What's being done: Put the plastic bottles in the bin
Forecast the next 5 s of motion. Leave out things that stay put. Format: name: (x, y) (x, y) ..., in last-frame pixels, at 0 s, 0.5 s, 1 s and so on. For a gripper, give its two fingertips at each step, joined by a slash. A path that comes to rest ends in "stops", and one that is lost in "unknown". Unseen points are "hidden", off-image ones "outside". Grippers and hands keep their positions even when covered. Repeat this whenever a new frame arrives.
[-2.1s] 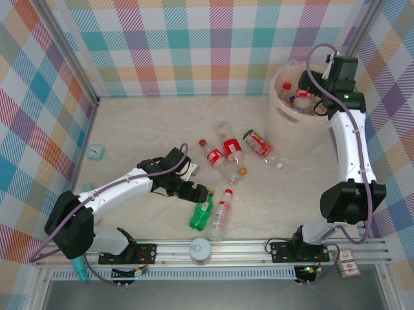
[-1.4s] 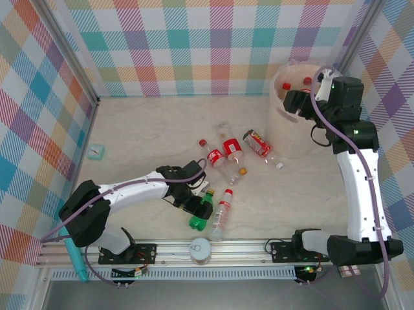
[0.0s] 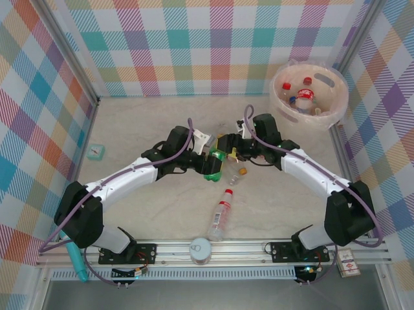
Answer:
green bottle with yellow cap: (216, 162) (220, 161) (267, 90) (312, 82) hidden hidden hidden (321, 108) stops
clear bottle with pale pink label and red cap: (221, 216) (221, 216) (221, 216) (220, 216) (216, 213) (213, 210) (210, 208) (213, 211) (220, 217) (215, 211) (210, 161)
robot's left gripper: (213, 161)/(222, 166) (214, 158)/(227, 164) (204, 166)/(221, 174) (208, 186)/(226, 198) (212, 196)/(228, 207) (220, 200)/(231, 207) (216, 178)/(225, 182) (198, 196)/(212, 211) (202, 211)/(214, 229) (201, 213)/(210, 224) (198, 174)/(208, 179)
robot's right gripper: (215, 147)/(224, 152) (217, 145)/(224, 149) (265, 76)/(276, 79) (310, 64)/(324, 67) (315, 90)/(329, 94) (312, 78)/(335, 85) (274, 118)/(294, 123) (264, 149)/(281, 156) (267, 150)/(285, 157) (268, 152)/(285, 159) (237, 155)/(251, 163)

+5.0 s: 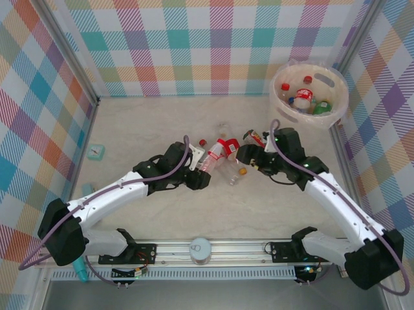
clear bottle with pale pink label and red cap: (210, 161) (219, 161) (221, 151) (273, 84) (291, 88) (296, 90) (293, 90) stops
clear cola bottle with red label and red cap: (219, 162) (219, 162) (219, 162) (219, 162) (220, 163) (220, 163) (218, 163) (217, 163) (217, 160) (219, 156) (223, 153)
robot's left gripper: (199, 174)/(208, 178) (213, 171)/(221, 175) (214, 165)/(228, 170) (198, 156)/(218, 158) (199, 158)/(217, 151) (204, 161)/(221, 152) (206, 160)/(220, 154) (207, 150)/(218, 148) (207, 144)/(215, 147) (220, 143)/(225, 147) (223, 141)/(229, 144)
robot's right gripper: (237, 155)/(251, 163) (219, 145)/(232, 151) (222, 138)/(228, 140) (281, 66)/(290, 67) (318, 55)/(327, 56) (294, 89)/(302, 92) (293, 83)/(313, 89) (278, 104)/(297, 110) (241, 137)/(254, 142) (223, 136)/(235, 143) (219, 136)/(227, 141)

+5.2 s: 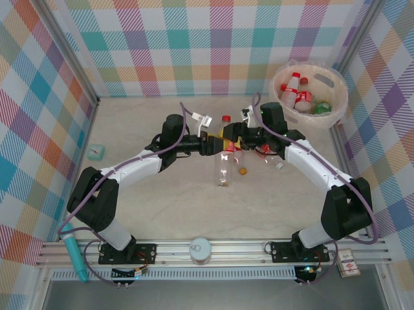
clear cola bottle with red label and red cap: (224, 152) (235, 138) (309, 79) (332, 76) hidden (318, 98) (322, 98) stops
clear bottle with red label and orange cap: (232, 148) (232, 148) (232, 148) (232, 148) (225, 147) (223, 145) (223, 140) (226, 141) (228, 145) (284, 93) (309, 72)
robot's left gripper: (223, 141)/(229, 144) (218, 139)/(227, 145) (213, 144)/(228, 139) (219, 147)/(235, 142) (218, 147)/(231, 143) (216, 139)/(228, 137) (219, 134)/(230, 137) (226, 135)/(234, 141) (228, 137)/(236, 145) (211, 135)/(225, 147) (203, 146)/(218, 156)
robot's right gripper: (219, 136)/(226, 140) (231, 122)/(238, 126) (305, 67)/(319, 70) (330, 63)/(345, 66) (313, 83)/(325, 86) (306, 87)/(327, 92) (292, 86)/(314, 91) (240, 120)/(255, 126) (226, 120)/(236, 125) (263, 76)/(277, 79) (333, 37)/(353, 44)

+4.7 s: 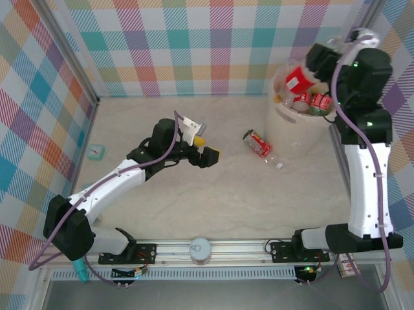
clear bottle with pale pink label and red cap: (289, 90) (289, 90) (286, 94) (288, 101) stops
clear bottle with red label and orange cap: (307, 72) (310, 73) (298, 92) (293, 95) (294, 91) stops
robot's left gripper: (205, 143)/(220, 153) (203, 147)/(219, 157) (203, 150)/(219, 158) (203, 151)/(219, 159) (209, 144)/(226, 142) (226, 138)/(240, 128) (243, 141)/(256, 131) (251, 145)/(261, 137) (252, 144)/(259, 139) (251, 144)/(263, 135) (255, 143)/(262, 137)
robot's right gripper: (315, 47)/(333, 54) (317, 47)/(335, 52) (299, 71)/(315, 74) (290, 78)/(309, 84) (296, 67)/(322, 74) (291, 105)/(317, 113) (294, 111)/(320, 119) (294, 116)/(319, 124) (294, 117)/(320, 125) (290, 130)/(313, 138) (291, 130)/(315, 139)

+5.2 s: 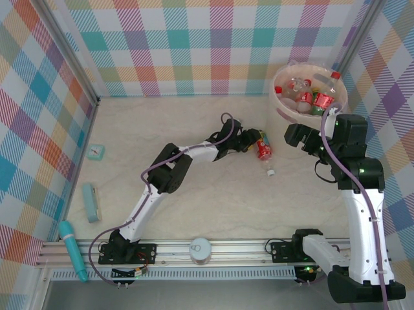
Qoo bottle with colourful label and white cap: (265, 151) (248, 152) (242, 147) (236, 142) (238, 145) (240, 148) (251, 140) (313, 78) (331, 83) (320, 96) (313, 94)
robot's left gripper: (255, 144)/(261, 138) (237, 142)/(242, 136) (231, 128)/(236, 124) (233, 127)/(238, 127) (240, 134)/(244, 135) (241, 135)/(246, 137) (237, 131)/(245, 136) (212, 129)/(222, 131) (207, 132)/(218, 133) (205, 134)/(217, 135) (203, 136)/(216, 137)
robot's right gripper: (291, 130)/(314, 139) (278, 137)/(299, 145) (257, 139)/(274, 146) (246, 130)/(262, 139) (241, 123)/(255, 132) (240, 124)/(251, 131) (245, 118)/(254, 124) (322, 45)/(335, 52) (347, 46)/(362, 53) (318, 68)/(331, 74) (302, 71)/(323, 79)

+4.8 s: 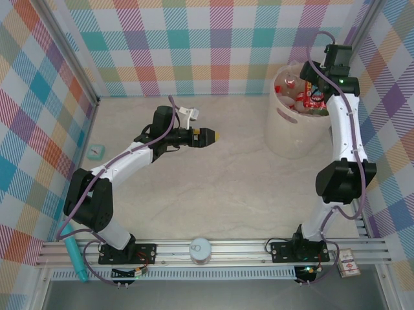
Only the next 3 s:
robot's left gripper: (205, 135)/(217, 136) (199, 133)/(212, 134) (172, 123)/(192, 123) (128, 151)/(151, 147) (125, 149)/(148, 146) (128, 155)/(150, 151) (129, 153)/(151, 150)
robot's right gripper: (307, 70)/(322, 76) (305, 64)/(330, 72) (284, 75)/(309, 78) (250, 155)/(272, 148) (263, 157)/(284, 152) (269, 153)/(290, 150) (271, 152)/(292, 151)

